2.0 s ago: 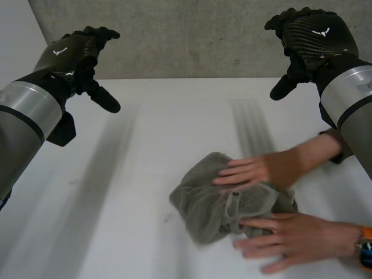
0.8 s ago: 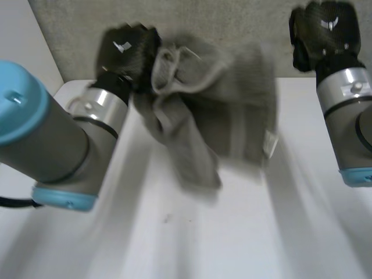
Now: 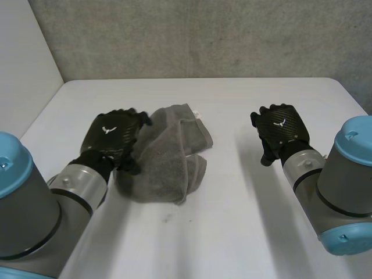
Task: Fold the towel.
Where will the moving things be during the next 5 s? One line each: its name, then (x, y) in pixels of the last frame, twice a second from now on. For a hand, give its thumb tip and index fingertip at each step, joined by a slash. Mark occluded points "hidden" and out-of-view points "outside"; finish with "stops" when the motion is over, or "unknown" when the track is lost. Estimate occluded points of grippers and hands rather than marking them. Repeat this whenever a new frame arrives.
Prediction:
grey towel: (164, 156) (162, 162) (161, 169) (160, 167) (172, 152) (215, 142) (216, 163) (216, 166) (213, 169) (206, 174) (192, 148)
left robot hand: (136, 170)/(149, 123) (141, 177)/(155, 136) (147, 185)/(160, 149) (146, 180)/(159, 150) (141, 154)/(153, 130) (153, 129)/(164, 112) (151, 156)/(164, 126) (160, 188)/(165, 155) (159, 200)/(161, 170) (141, 184)/(148, 164) (119, 141)/(130, 129)
right robot hand: (266, 162)/(254, 123) (243, 165)/(224, 125) (220, 168)/(195, 126) (203, 152)/(179, 117) (210, 119)/(197, 97) (267, 127)/(252, 99) (276, 150)/(267, 127) (276, 158)/(267, 135) (276, 163)/(265, 143) (276, 165)/(260, 147) (281, 134)/(264, 121)

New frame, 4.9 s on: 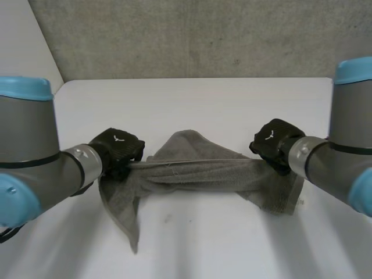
grey towel: (201, 177) (160, 29) (166, 146) (173, 148) (181, 150) (189, 152) (197, 160) (197, 95) (192, 107) (194, 148) (196, 149)
left robot hand: (127, 171)/(138, 159) (88, 17)/(96, 7) (139, 176)/(152, 160) (134, 180)/(146, 164) (128, 184)/(139, 167) (118, 179)/(126, 165) (103, 169)/(117, 153) (77, 75)/(89, 61) (93, 103)/(103, 88) (110, 171)/(120, 154) (105, 177)/(116, 159)
right robot hand: (276, 167)/(256, 151) (305, 3)/(299, 0) (257, 166)/(247, 148) (274, 166)/(264, 147) (291, 166)/(282, 146) (305, 165)/(294, 144) (323, 160)/(305, 139) (332, 68)/(319, 55) (297, 103)/(288, 89) (290, 167)/(278, 141) (292, 160)/(277, 131)

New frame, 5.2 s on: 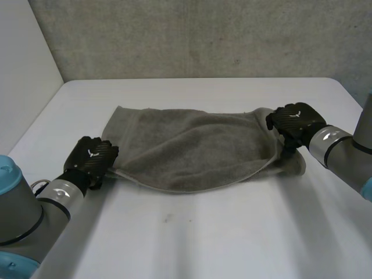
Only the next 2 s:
grey towel: (196, 149) (196, 149) (195, 116) (198, 73) (202, 27)
left robot hand: (103, 176)/(115, 159) (102, 175)/(113, 158) (74, 106)/(88, 84) (62, 61)/(74, 44) (53, 22)/(64, 13)
right robot hand: (286, 155)/(270, 127) (277, 159)/(264, 145) (354, 71)/(343, 49) (361, 41)/(352, 21) (350, 25)/(343, 10)

